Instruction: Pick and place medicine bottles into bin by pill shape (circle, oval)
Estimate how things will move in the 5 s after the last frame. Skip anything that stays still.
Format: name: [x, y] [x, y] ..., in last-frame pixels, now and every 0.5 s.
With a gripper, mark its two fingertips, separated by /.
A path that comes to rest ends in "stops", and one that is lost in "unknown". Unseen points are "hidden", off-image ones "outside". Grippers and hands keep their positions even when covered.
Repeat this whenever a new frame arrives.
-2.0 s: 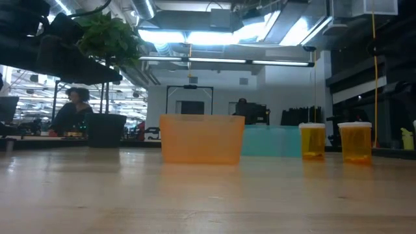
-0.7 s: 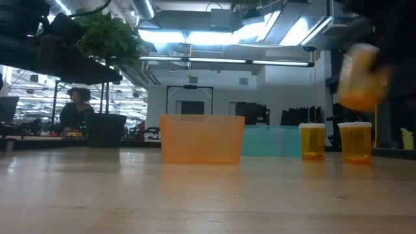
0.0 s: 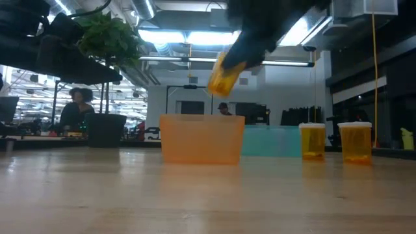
amber pill bottle with white cap: [226, 75] [200, 117] [198, 146] [198, 148] [198, 148] [198, 148] [198, 148] [199, 148] [203, 148] [207, 148] [209, 148]
robot's right gripper: [221, 70]/[222, 77] [188, 119]/[191, 121] [183, 120]/[188, 122] [179, 95]/[185, 99] [206, 79]/[207, 83] [183, 96]/[183, 97] [175, 109]/[175, 109] [185, 116]/[185, 116] [186, 121]/[186, 121] [187, 121]/[187, 121] [207, 76]/[207, 77]

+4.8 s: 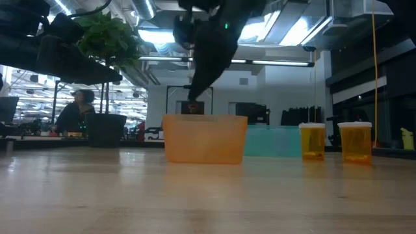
amber pill bottle with white cap: [209, 148] [209, 148] [209, 148] [209, 148] [209, 148] [209, 148] [201, 142] [202, 118] [214, 84] [301, 47] [317, 66]
orange plastic bin: [205, 139] [205, 139] [205, 139] [205, 139] [205, 139] [205, 138] [196, 139] stops
robot's right gripper: [191, 99]/[191, 99] [211, 54]/[210, 55] [221, 81]/[217, 84] [217, 120]/[212, 117] [215, 137]/[210, 132] [209, 146]/[203, 140] [202, 141]/[198, 136] [195, 122]/[192, 118] [205, 85]/[204, 86] [291, 48]/[285, 53] [307, 52]/[299, 66]

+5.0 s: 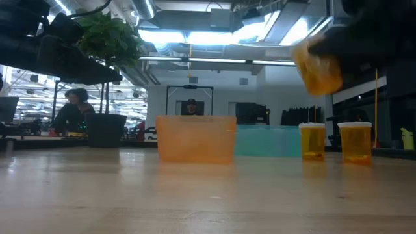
amber pill bottle with white cap: [317, 66] [303, 109] [297, 127] [292, 138] [294, 140] [296, 141] stops
robot's right gripper: [307, 52]/[299, 66] [291, 104]/[286, 104] [282, 128]/[281, 128] [279, 132]/[280, 133] [279, 131]/[280, 132] [277, 127]/[278, 128] [274, 105]/[276, 106] [260, 11]/[268, 22] [224, 61]/[226, 65] [209, 86]/[208, 93] [197, 84]/[195, 91]

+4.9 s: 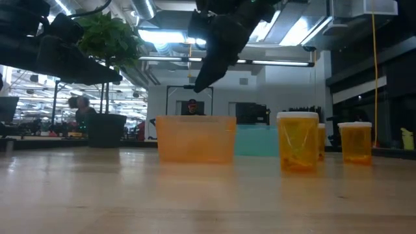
amber pill bottle with white cap: [195, 147] [195, 147] [195, 147] [195, 147] [199, 147] [199, 145] [203, 138] [217, 106] [281, 40] [346, 29] [401, 59]
robot's right gripper: [197, 85]/[196, 91] [201, 90]/[199, 93] [204, 93]/[204, 97] [202, 121]/[196, 119] [198, 150]/[189, 144] [197, 143]/[189, 138] [202, 144]/[196, 141] [196, 103]/[193, 104] [275, 34]/[263, 45] [337, 12]/[324, 27] outside/[397, 42]

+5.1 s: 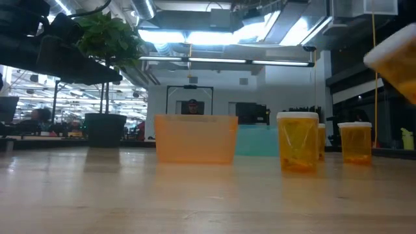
amber pill bottle with white cap: [411, 66] [415, 157] [415, 157] [415, 157] [415, 157] [415, 157] [415, 157] [415, 157] [415, 156] [412, 153] [406, 149]
robot's right gripper: outside/[395, 53] [381, 54]/[359, 64] outside outside outside/[391, 75] outside/[391, 118] outside/[406, 133] outside/[401, 170] outside/[398, 181] outside/[411, 177] outside/[399, 174]

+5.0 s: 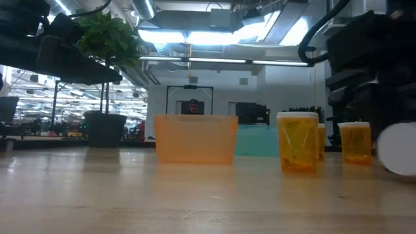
amber pill bottle with white cap: [406, 149] [393, 101] [382, 72] [378, 109] [359, 105] [339, 111] [333, 126] [323, 131] [320, 133] stops
robot's right gripper: outside/[399, 174] [359, 34]/[334, 45] [371, 54]/[345, 68] [361, 92]/[341, 99] [340, 96]/[328, 103] [319, 105]/[321, 109] [309, 115]/[315, 119] [301, 120]/[308, 123] [300, 122]/[307, 123] [296, 125]/[303, 126] [295, 124]/[302, 126]

